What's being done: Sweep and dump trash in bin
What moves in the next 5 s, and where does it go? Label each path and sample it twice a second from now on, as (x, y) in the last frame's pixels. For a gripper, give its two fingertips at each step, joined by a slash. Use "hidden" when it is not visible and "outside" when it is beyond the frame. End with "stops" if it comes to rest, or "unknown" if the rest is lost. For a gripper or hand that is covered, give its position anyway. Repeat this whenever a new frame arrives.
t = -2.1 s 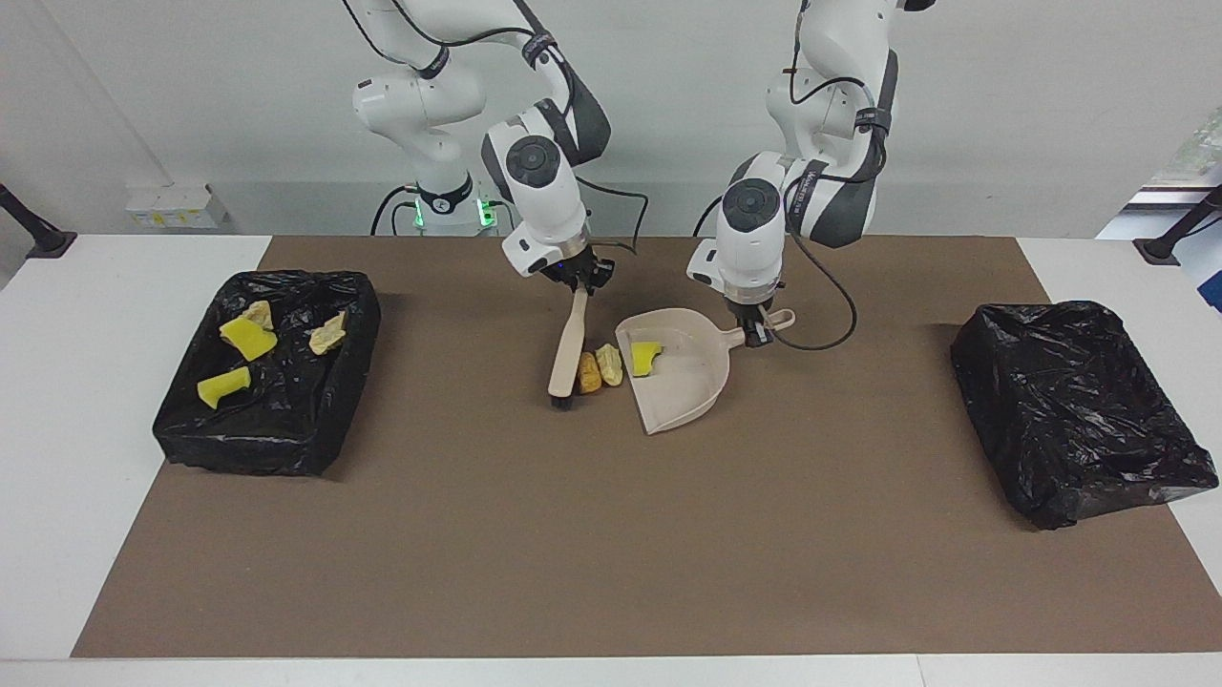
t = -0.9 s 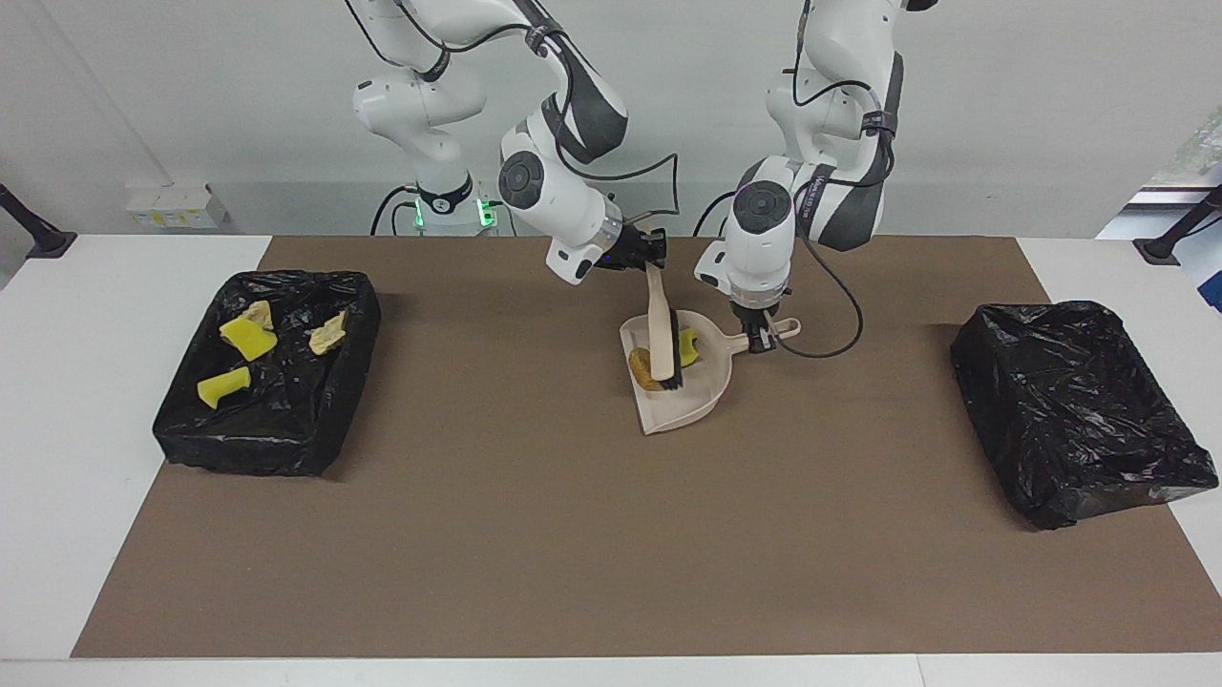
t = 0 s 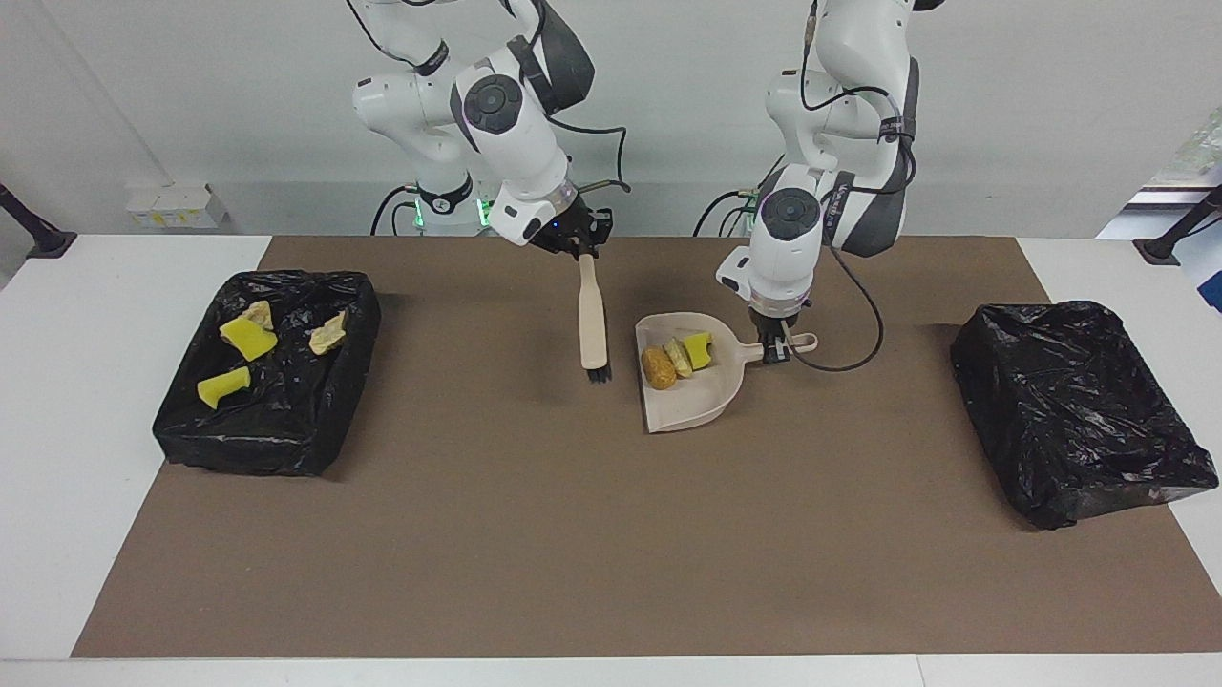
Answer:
beige hand brush: (592, 317) (615, 296) (642, 280) (673, 291) (674, 299) (667, 294) stops
beige dustpan: (697, 368) (756, 381) (827, 389) (953, 379) (1072, 369) (1136, 364) (1169, 357) (1182, 342) (1192, 323) (1192, 307) (1203, 303)
orange-brown nugget: (657, 366) (715, 377) (786, 384) (915, 375) (1031, 368) (1069, 383) (1053, 418) stops
pale yellow scrap: (678, 357) (736, 370) (807, 378) (932, 365) (1046, 353) (1101, 353) (1092, 373) (1052, 405) stops
yellow sponge piece: (697, 349) (754, 363) (824, 372) (947, 359) (1059, 347) (1124, 340) (1145, 332) (1124, 323) (1117, 311) (1085, 353) (1083, 355)
robot's left gripper: (764, 347)/(768, 362) (808, 365)/(812, 381) (900, 375)/(907, 392) (1042, 353)/(1055, 370) (1158, 328)/(1176, 343) outside outside outside outside outside outside
robot's right gripper: (581, 257)/(595, 254) (584, 232)/(598, 231) (625, 227)/(639, 226) (661, 245)/(673, 245) (662, 253)/(679, 253) (644, 246)/(692, 245) (586, 230)/(641, 225) (465, 243)/(526, 230) (363, 257)/(427, 249) (316, 267)/(383, 264) (296, 269)/(362, 268)

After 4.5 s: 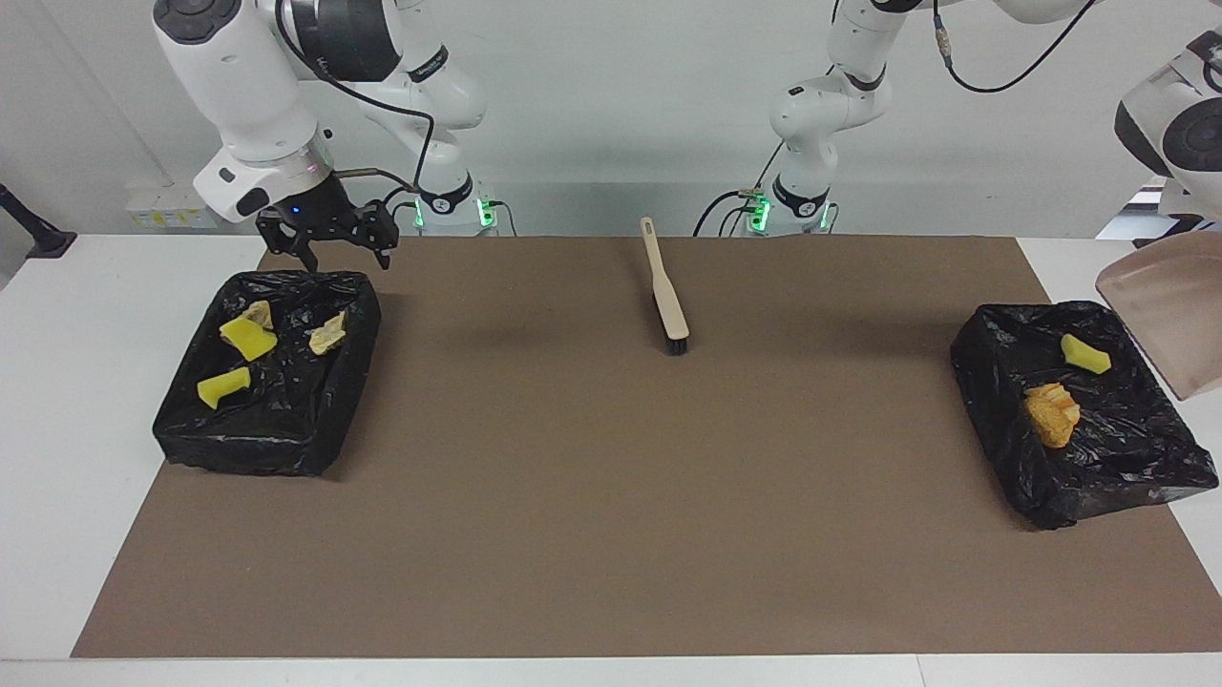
beige dustpan: (1191, 307) (1203, 303) (1211, 301) (1166, 323) (1042, 363) (844, 385) (736, 403) (702, 428) (701, 441) (697, 442) (681, 438)
robot's left gripper: outside outside outside outside (1119, 295)/(1138, 310) (894, 305)/(914, 316) (733, 314)/(753, 320) (690, 349)/(710, 352) (706, 364)/(726, 366) (695, 363)/(714, 366) (678, 357)/(697, 360)
robot's right gripper: (317, 267)/(384, 264) (296, 269)/(362, 268) stops

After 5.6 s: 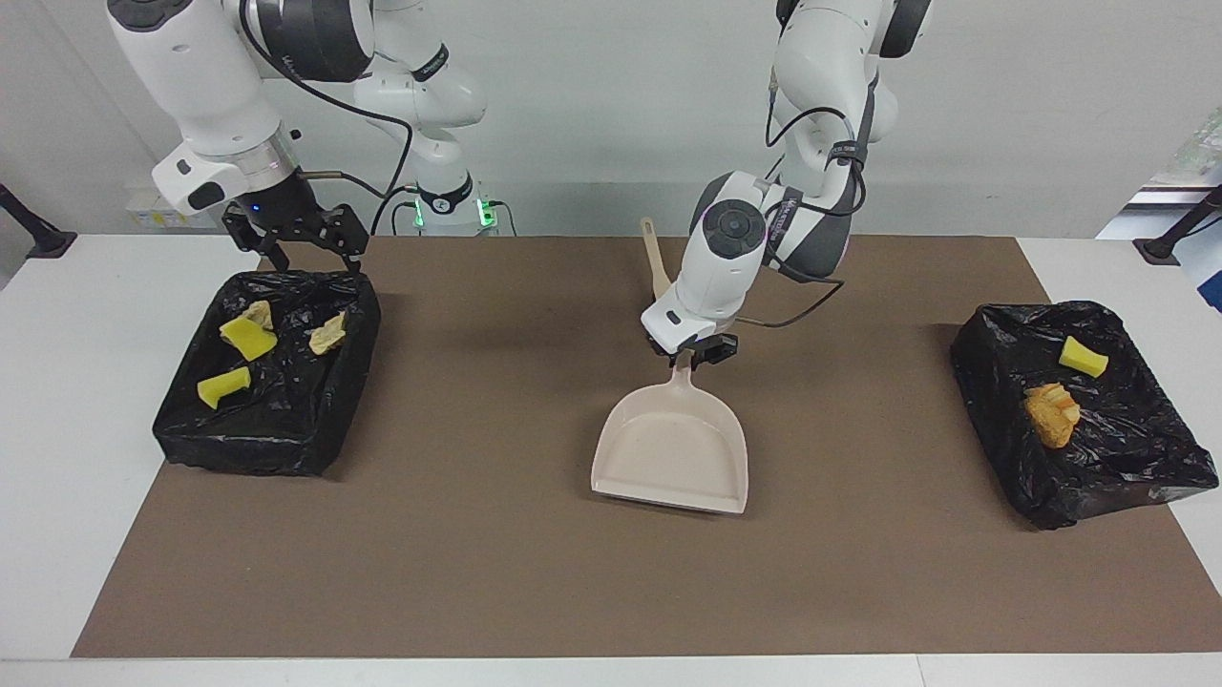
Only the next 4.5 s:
robot's left gripper: (672, 364)/(691, 367) (670, 367)/(687, 369) (668, 366)/(714, 372) (752, 378)/(807, 378) (887, 352)/(954, 357) (940, 273)/(1011, 281) (934, 228)/(1004, 237) stops

